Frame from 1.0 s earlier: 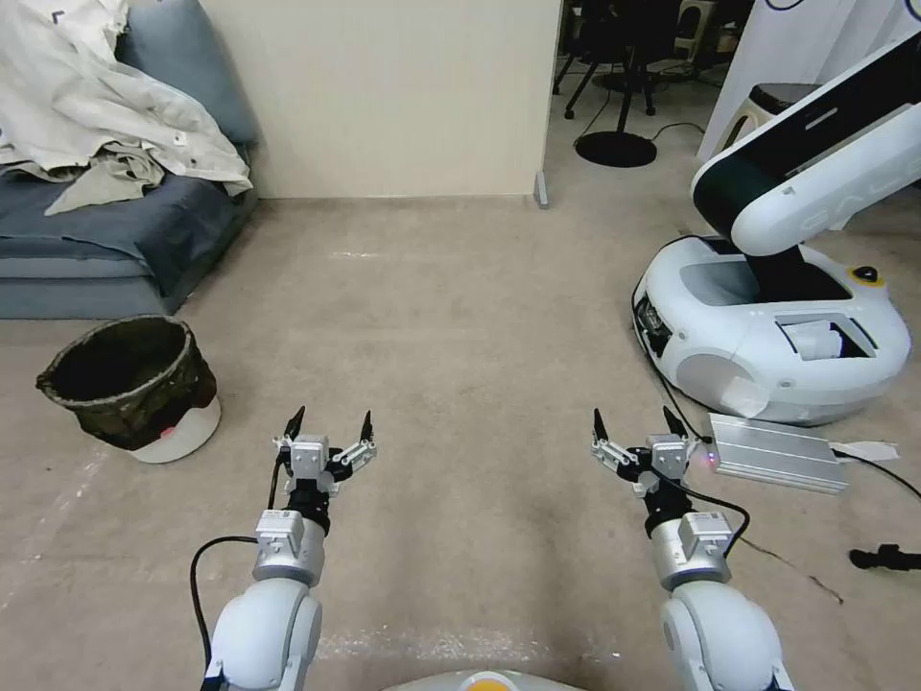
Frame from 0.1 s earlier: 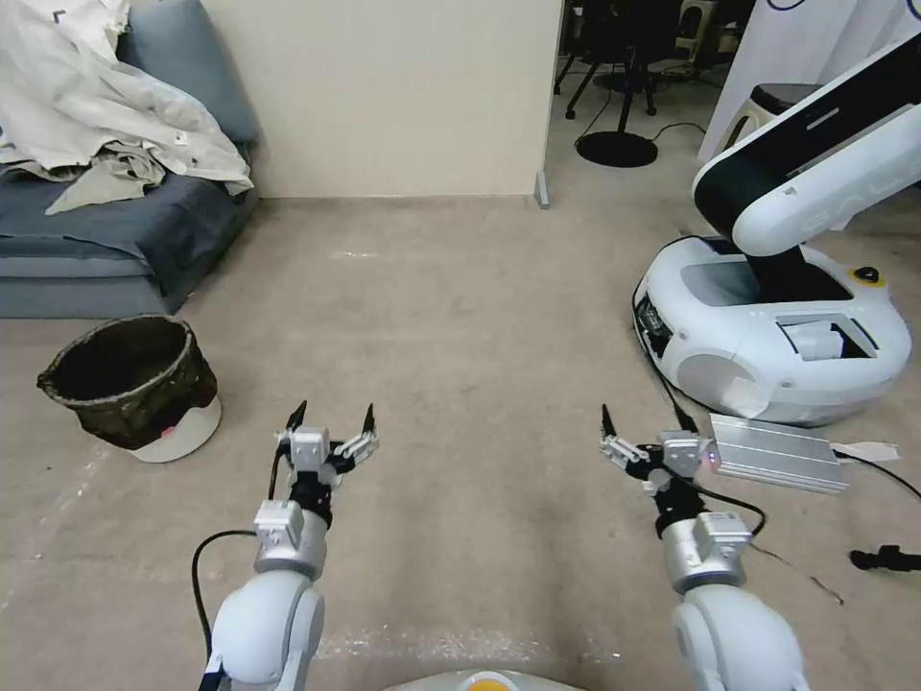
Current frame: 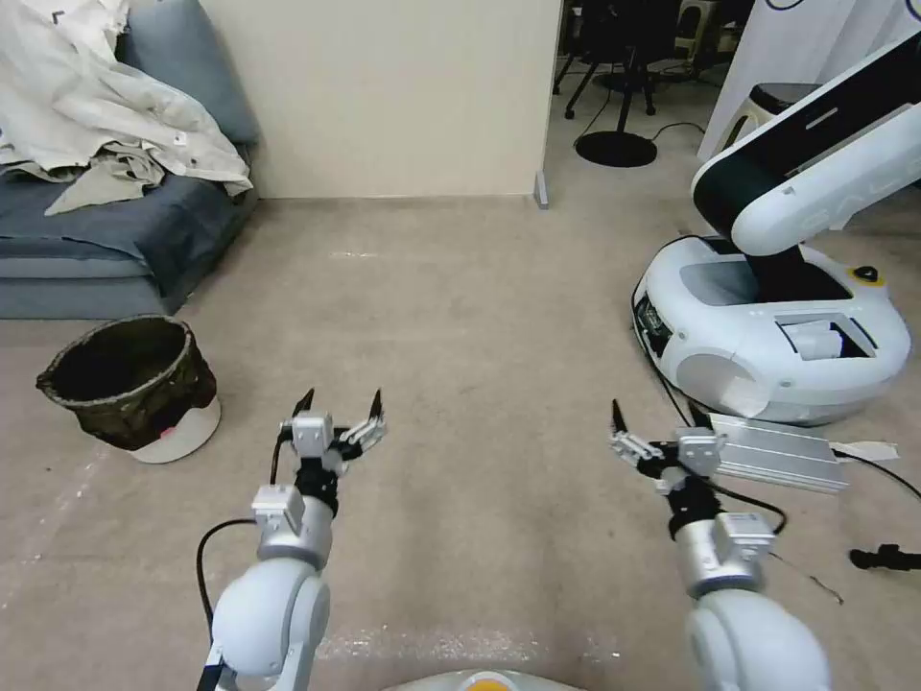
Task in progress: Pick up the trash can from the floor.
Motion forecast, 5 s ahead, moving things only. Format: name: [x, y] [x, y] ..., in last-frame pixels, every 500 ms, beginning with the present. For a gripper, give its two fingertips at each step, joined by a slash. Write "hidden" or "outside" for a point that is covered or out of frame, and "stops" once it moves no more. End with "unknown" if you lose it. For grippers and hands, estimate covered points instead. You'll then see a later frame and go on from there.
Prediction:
trash can with dark liner: [135, 387] [135, 387] [135, 387] [223, 358] [311, 329] [374, 311] [401, 312] [427, 312] [428, 339] [423, 373] [417, 418]
robot's left gripper: [317, 386]/[383, 385] [313, 374]/[382, 371] [310, 382]/[379, 378] [302, 387]/[372, 381] [292, 389]/[363, 380] [285, 389]/[356, 379] [275, 393]/[348, 382] [265, 396]/[339, 383] stops
robot's right gripper: [692, 399]/[618, 398] [723, 397]/[641, 394] [720, 399]/[640, 395] [715, 396]/[637, 392] [710, 391]/[633, 389] [706, 387]/[631, 386] [694, 386]/[620, 388] [683, 384]/[611, 389] [682, 384]/[610, 389] [680, 382]/[608, 388] [673, 381]/[602, 387]

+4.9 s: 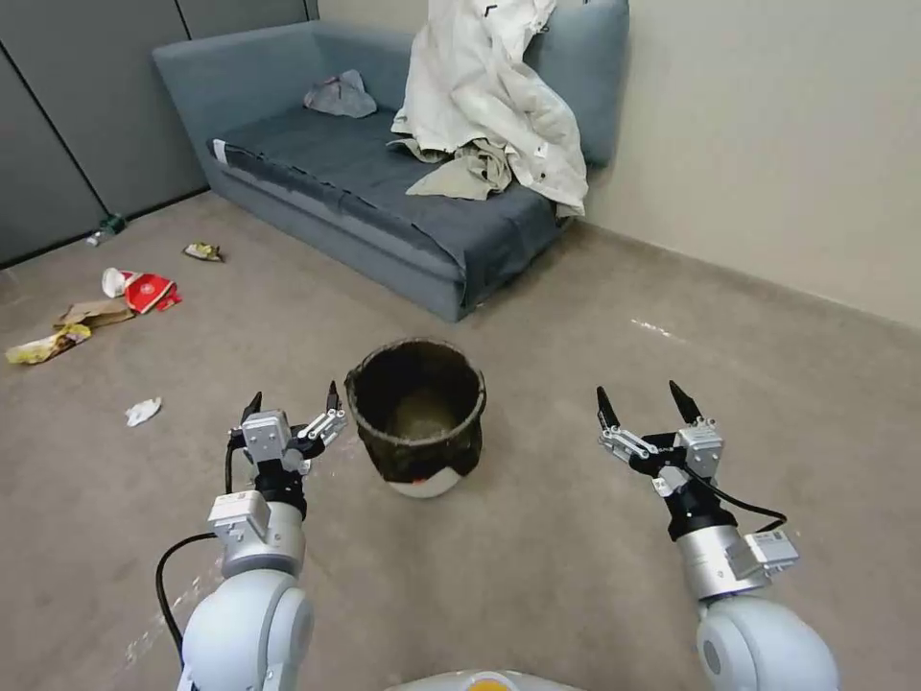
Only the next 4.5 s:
trash can with dark liner: [417, 416] [417, 424] [416, 432] [416, 435] [416, 435] [418, 435] [413, 430] [399, 415] [400, 413] [399, 423]
robot's left gripper: [261, 391]/[335, 379] [259, 391]/[330, 373] [308, 414]/[364, 394] [324, 421]/[374, 400] [344, 415]/[375, 400] [358, 416]/[362, 414] [355, 412]/[357, 411] [329, 399]/[332, 398] [326, 388]/[329, 387] [325, 398]/[328, 397]

